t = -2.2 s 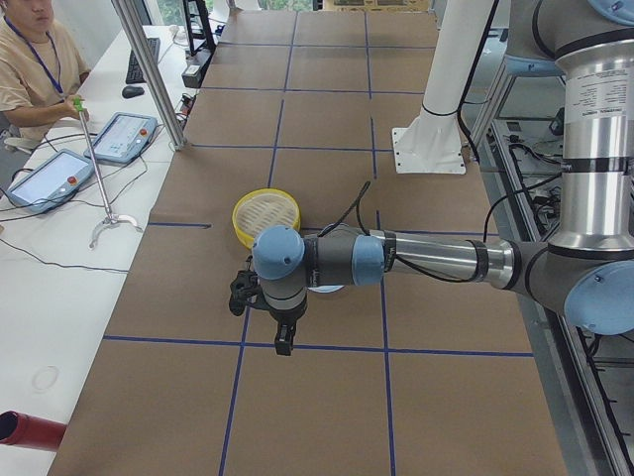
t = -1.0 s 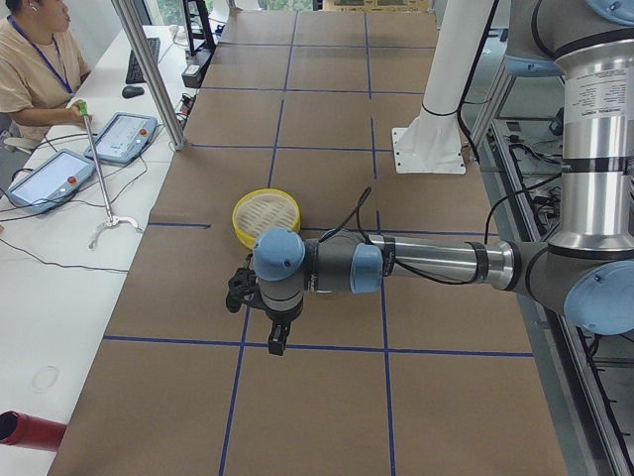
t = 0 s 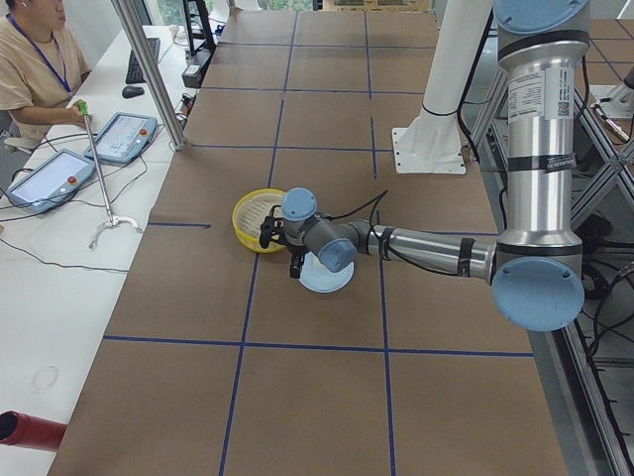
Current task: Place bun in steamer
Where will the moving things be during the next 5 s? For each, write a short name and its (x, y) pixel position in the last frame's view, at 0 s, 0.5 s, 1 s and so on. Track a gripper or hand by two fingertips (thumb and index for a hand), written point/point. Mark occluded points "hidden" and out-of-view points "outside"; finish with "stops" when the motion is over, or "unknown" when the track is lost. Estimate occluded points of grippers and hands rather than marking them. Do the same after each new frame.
white bun: (322, 263) (322, 263) (322, 263) (322, 263) (322, 263) (321, 262) (303, 245) (284, 227) (267, 211) (269, 213) (270, 215)
black robot gripper: (295, 279)/(298, 271) (306, 277)/(308, 269) (316, 276)/(318, 266) (321, 274)/(321, 264) (322, 271)/(322, 262) (322, 268)/(323, 259) (303, 251)/(304, 242) (284, 234)/(285, 225) (267, 218)/(268, 209) (269, 220)/(270, 211) (271, 222)/(272, 213)

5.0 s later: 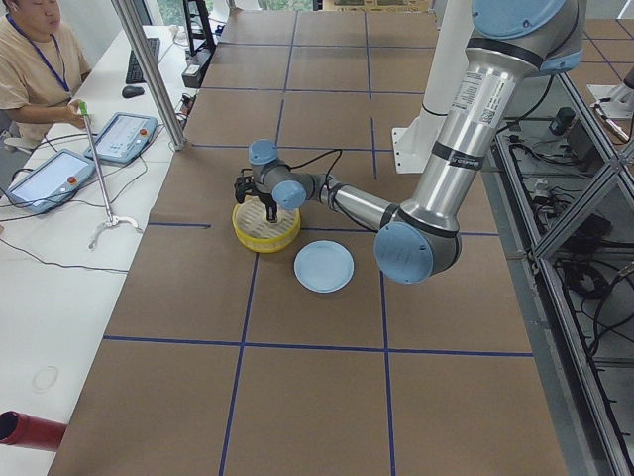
black robot gripper: (271, 221)/(272, 212) (265, 233)/(267, 223) (259, 244)/(262, 235) (254, 258)/(257, 248) (263, 297)/(266, 287) (272, 337)/(275, 327) (279, 360)/(281, 350) (282, 363)/(284, 352) (285, 365)/(287, 354) (290, 364)/(292, 353) (296, 362)/(297, 351)
human hand: (79, 106)/(86, 114) (79, 106)/(86, 114) (79, 106)/(86, 114) (79, 106)/(86, 114) (79, 106)/(86, 114) (79, 105)/(86, 113) (79, 105)/(86, 113) (79, 105)/(86, 113) (79, 104)/(86, 112) (75, 96)/(82, 102) (71, 88)/(77, 92)

